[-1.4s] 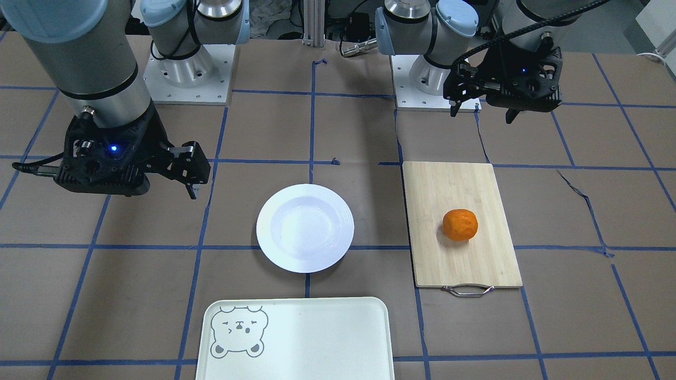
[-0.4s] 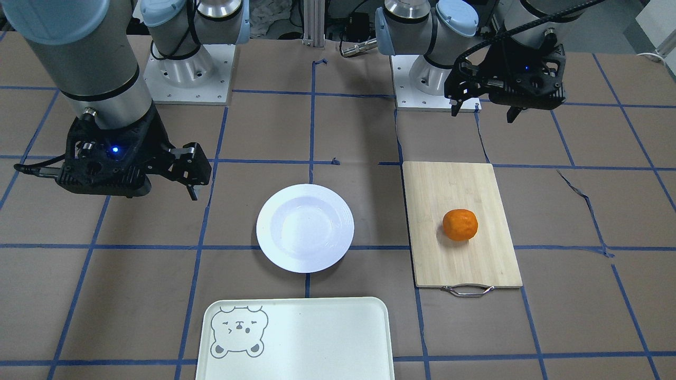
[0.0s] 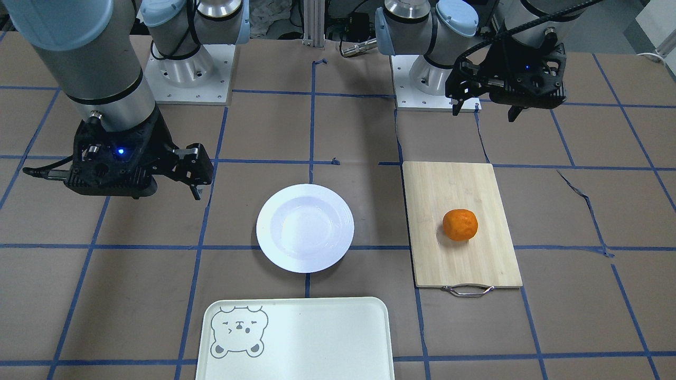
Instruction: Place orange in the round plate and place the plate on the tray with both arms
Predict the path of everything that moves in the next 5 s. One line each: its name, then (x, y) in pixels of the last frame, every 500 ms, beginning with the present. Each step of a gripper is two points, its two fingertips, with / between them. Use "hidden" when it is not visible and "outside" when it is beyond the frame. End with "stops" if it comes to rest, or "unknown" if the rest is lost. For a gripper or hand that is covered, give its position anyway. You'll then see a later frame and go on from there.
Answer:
orange: (459, 225) (459, 225) (459, 225) (459, 225) (459, 225) (459, 225) (459, 225) (459, 225) (459, 225) (443, 226) (405, 227)
robot's left gripper: (507, 118)/(457, 113) (507, 118)/(457, 113) (507, 118)/(457, 113) (515, 125)/(467, 121) (518, 145)/(474, 144) (508, 194)/(468, 195) (486, 216)/(450, 219) (478, 224)/(444, 227) (472, 226)/(444, 229) (475, 230)/(449, 235) (438, 238)/(412, 246)

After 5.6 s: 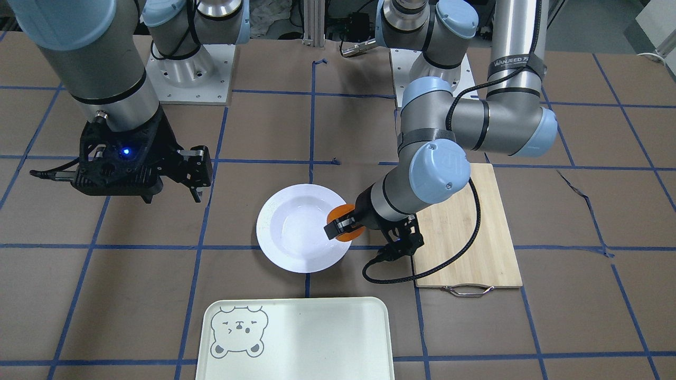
orange: (344, 223) (328, 223) (312, 223) (305, 220) (302, 216) (300, 214) (300, 214) (300, 214) (300, 214) (303, 217) (312, 224)
robot's left gripper: (359, 221)/(334, 232) (323, 222)/(299, 232) (322, 219)/(297, 232) (330, 220)/(299, 235) (391, 231)/(354, 242) (482, 208)/(437, 218) (528, 171)/(481, 186) (518, 166)/(471, 178) (503, 168)/(455, 171) stops
robot's right gripper: (198, 199)/(154, 200) (200, 199)/(153, 199) (201, 198)/(151, 199) (200, 202)/(149, 203) (224, 247)/(172, 250) (264, 262)/(223, 265) (273, 245)/(240, 248) (282, 228)/(255, 230) (286, 224)/(261, 226) (283, 225)/(273, 226) (287, 231)/(284, 231)

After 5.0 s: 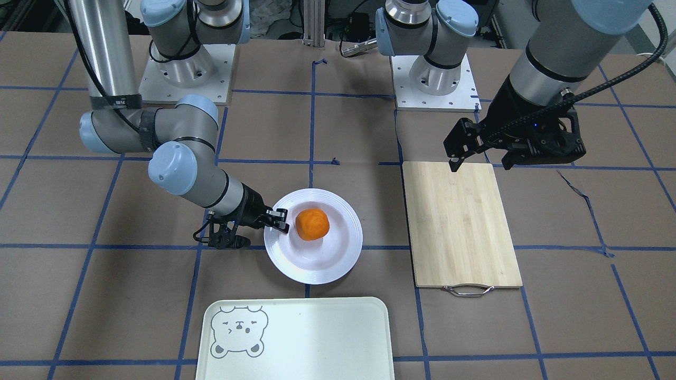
orange: (312, 224) (322, 286) (313, 344) (313, 352) (309, 347) stops
white round plate: (313, 235) (305, 276) (296, 338) (297, 352) (301, 361) stops
robot's right gripper: (287, 231)/(284, 231) (275, 257)/(272, 256) (265, 328)/(262, 327) (269, 350)/(265, 348) (257, 361)/(231, 350) (213, 276)/(159, 266) (201, 182)/(143, 180) (201, 166)/(144, 166) stops

